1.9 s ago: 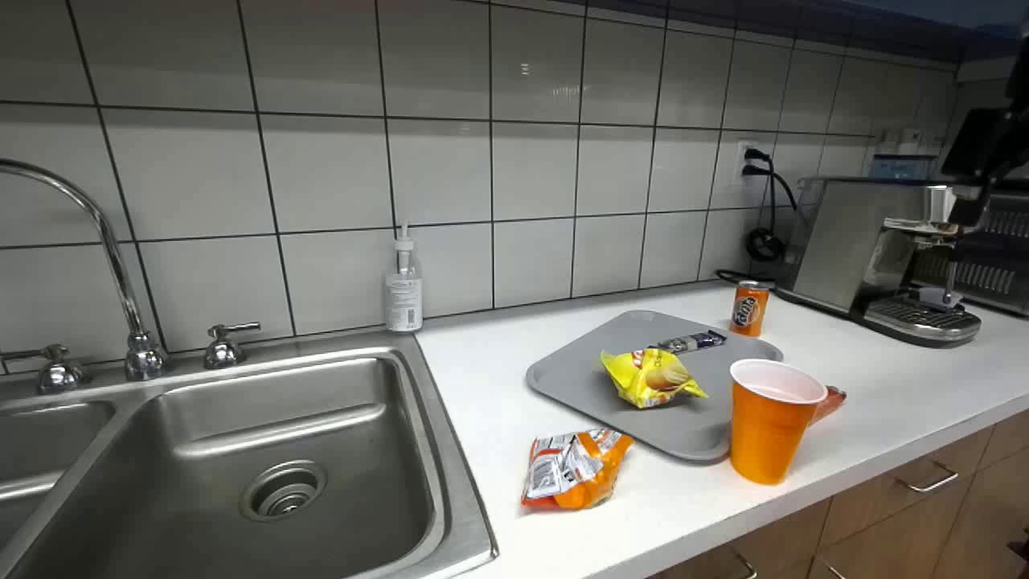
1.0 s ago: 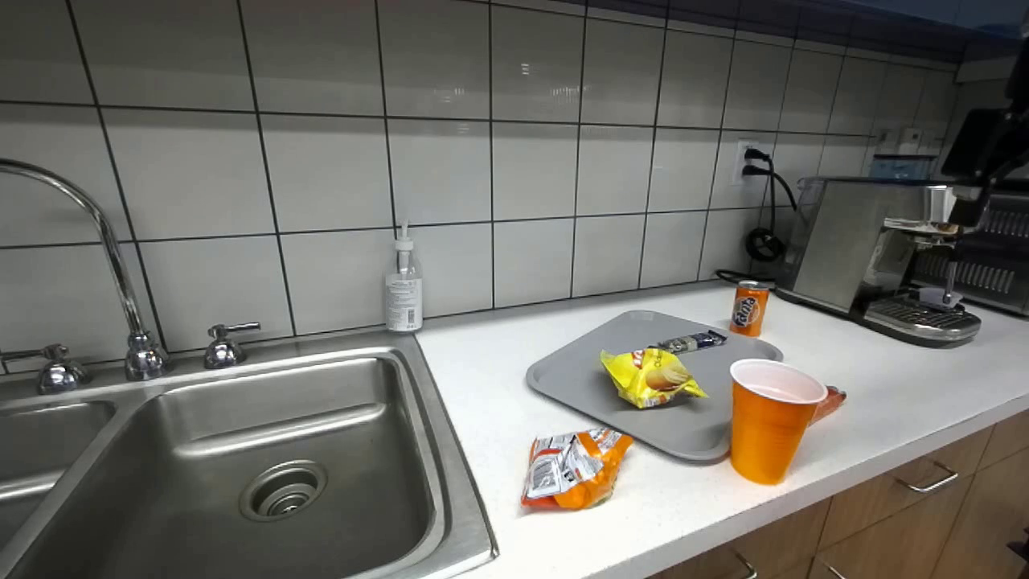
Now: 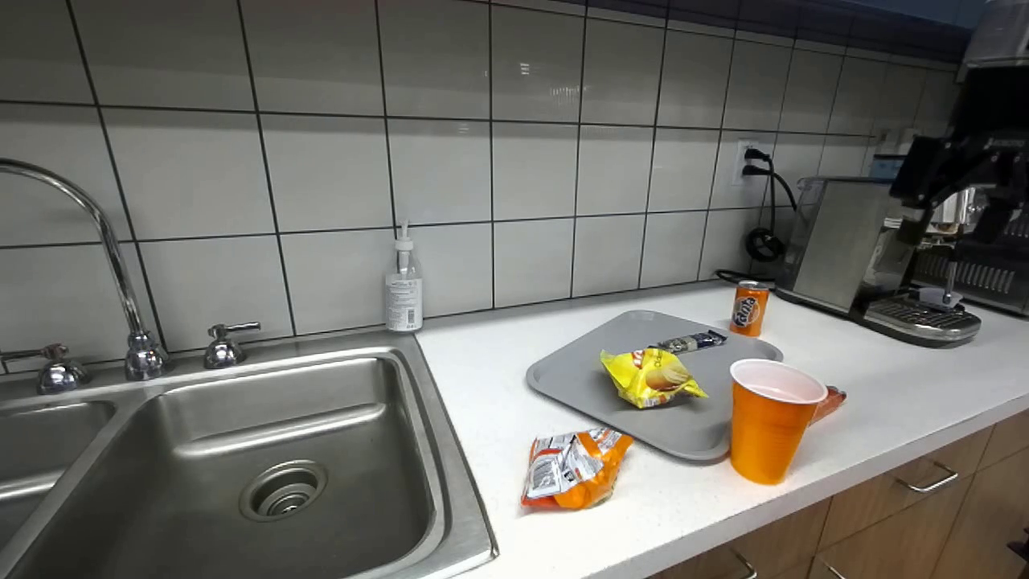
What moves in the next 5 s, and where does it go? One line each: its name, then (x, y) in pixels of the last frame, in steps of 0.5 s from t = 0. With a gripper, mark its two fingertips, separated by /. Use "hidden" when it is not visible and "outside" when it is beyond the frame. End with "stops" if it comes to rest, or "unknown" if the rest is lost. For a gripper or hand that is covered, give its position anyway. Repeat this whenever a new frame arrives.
gripper: (978, 241)/(912, 244) (908, 263)/(849, 266) (853, 274)/(796, 276) (812, 280)/(757, 283) (777, 287)/(718, 288) (745, 300)/(682, 300) (711, 313)/(648, 310) (689, 328)/(628, 322) (675, 345)/(616, 338) (669, 350)/(610, 344) (659, 355)/(618, 351)

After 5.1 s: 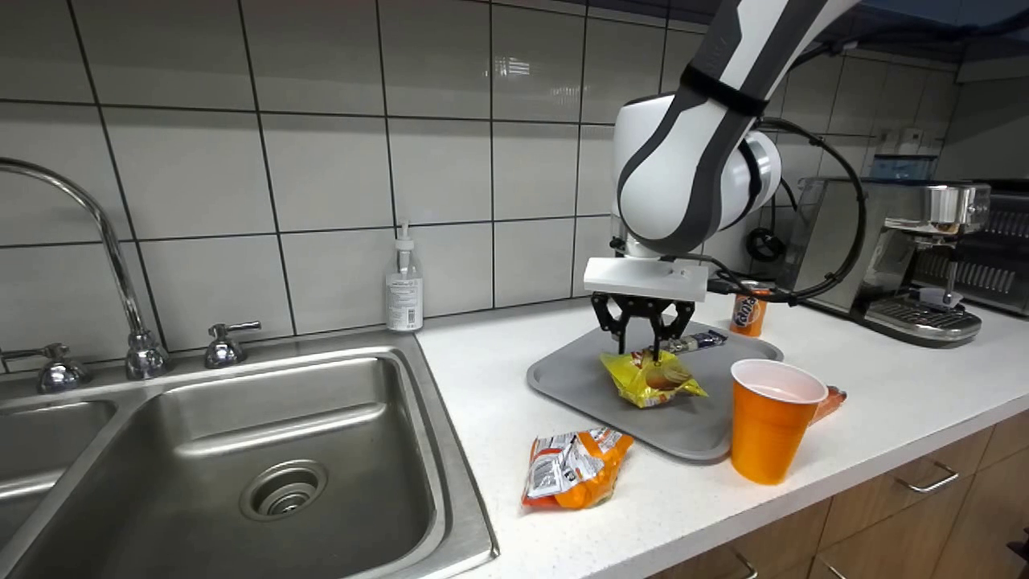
yellow chip bag: (651, 378) (654, 374) (654, 369) (639, 357) (614, 352) (584, 360) (559, 367) (539, 375) (531, 388) (521, 405) (521, 405)
gripper: (655, 356)/(622, 353) (641, 355)/(641, 355) (643, 353)/(643, 353) (631, 337)/(630, 337) (604, 333)/(603, 333) (574, 340)/(574, 340) (550, 349)/(550, 349) (530, 354)/(530, 354) (526, 365)/(525, 365) (536, 367)/(511, 368) (550, 359)/(488, 363)

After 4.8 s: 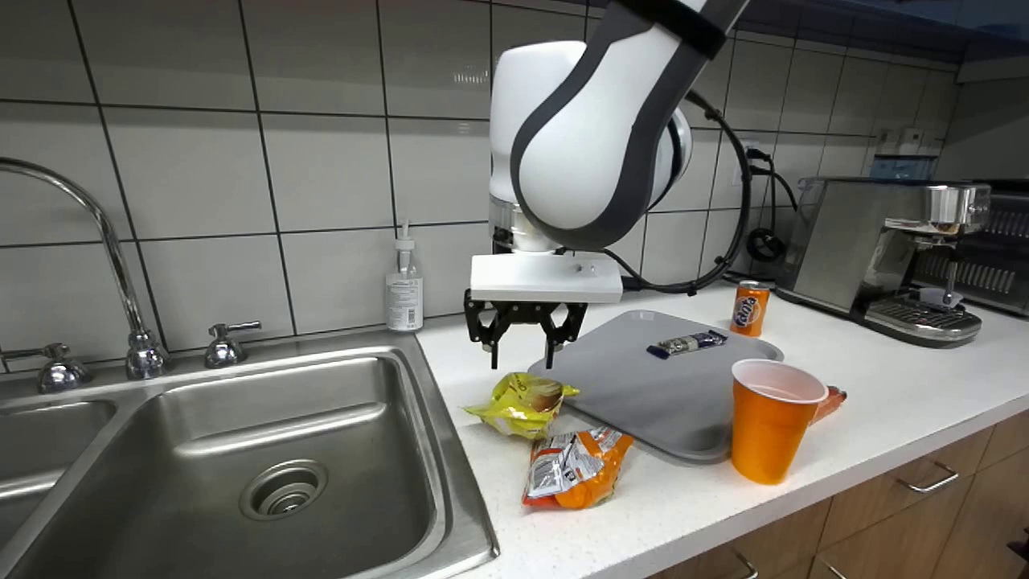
gripper: (544, 363)/(497, 365) (557, 361)/(488, 365) (584, 366)/(513, 373) (618, 377)/(544, 385) (640, 389)/(565, 398) (638, 392)/(562, 401) (635, 403)/(557, 410) (627, 418)/(549, 423) (624, 431)/(546, 435) stops

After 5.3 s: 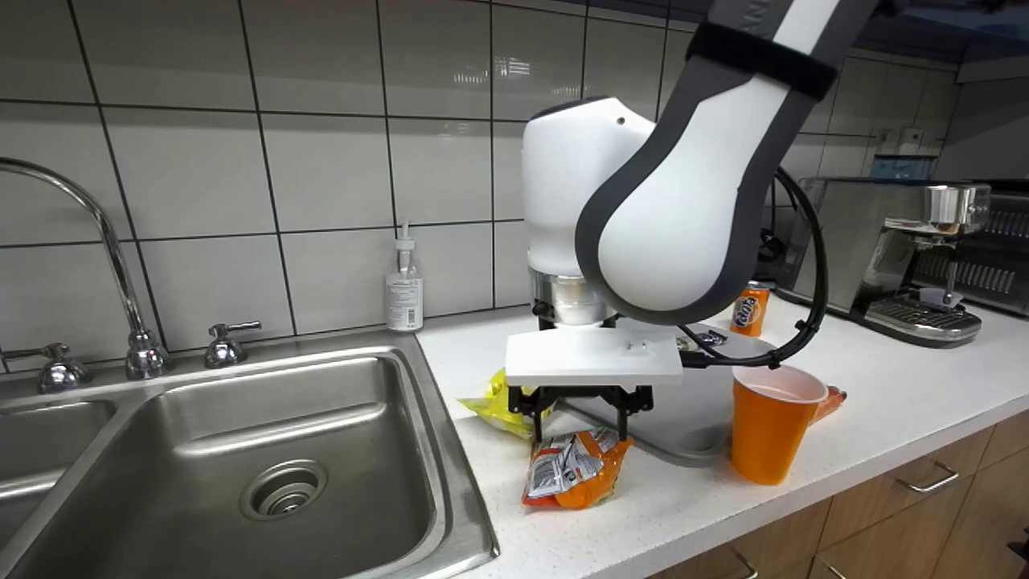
orange snack bag: (576, 470) (575, 470) (568, 476) (571, 478) (574, 465) (582, 436) (601, 410) (603, 396) (604, 384) (604, 372) (597, 371)
gripper: (617, 433)/(542, 437) (612, 436)/(543, 440) (587, 445)/(562, 446) (572, 445)/(571, 445) (572, 431)/(571, 431) (581, 403)/(580, 403) (599, 380)/(598, 380) (618, 366)/(617, 366) (622, 352)/(621, 352) (607, 349)/(607, 349) (598, 347)/(598, 347)

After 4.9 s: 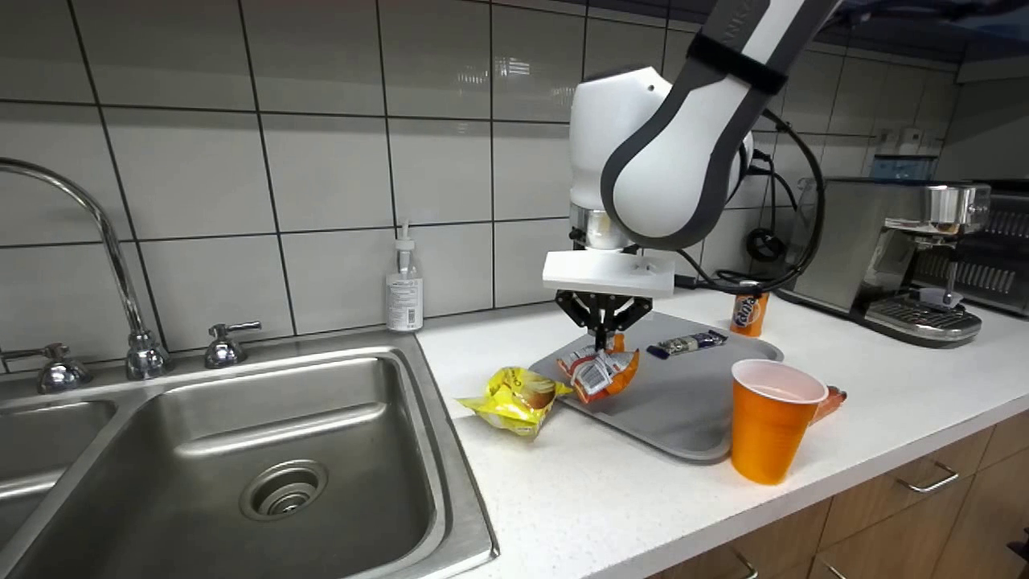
gripper: (600, 347)/(600, 347) (591, 351)/(590, 351) (592, 354)/(578, 353) (611, 346)/(567, 343) (630, 329)/(575, 326) (657, 315)/(602, 312) (684, 309)/(630, 304) (710, 306)/(655, 299) (726, 306)/(672, 298) stops

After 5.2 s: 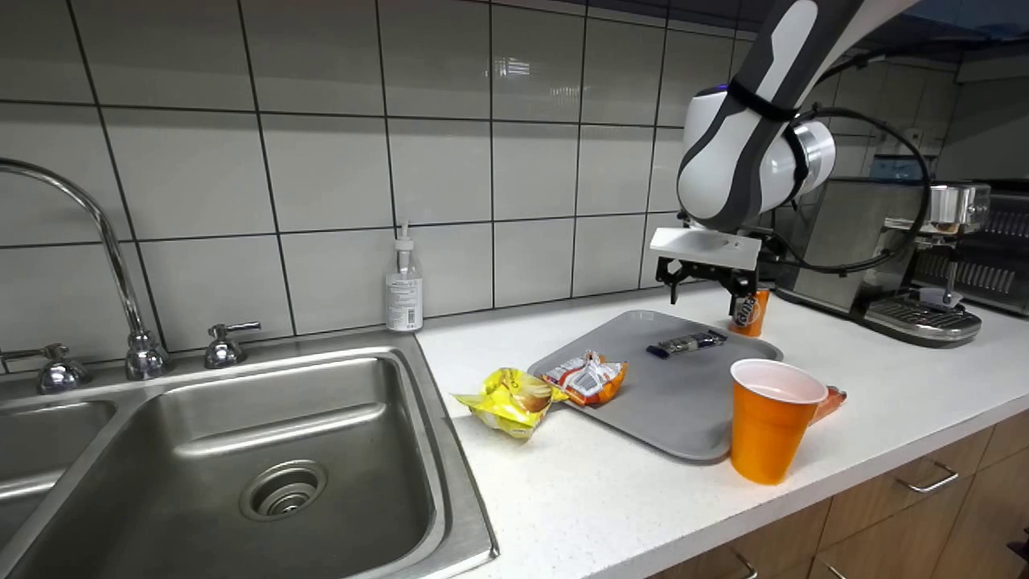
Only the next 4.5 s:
gripper: (730, 311)/(676, 303) (730, 318)/(678, 308) (723, 326)/(674, 314) (722, 335)/(674, 323) (721, 343)/(674, 330) (714, 348)/(669, 334) (713, 349)/(669, 334) (710, 351)/(671, 336) (695, 349)/(682, 343) (692, 347)/(680, 343)

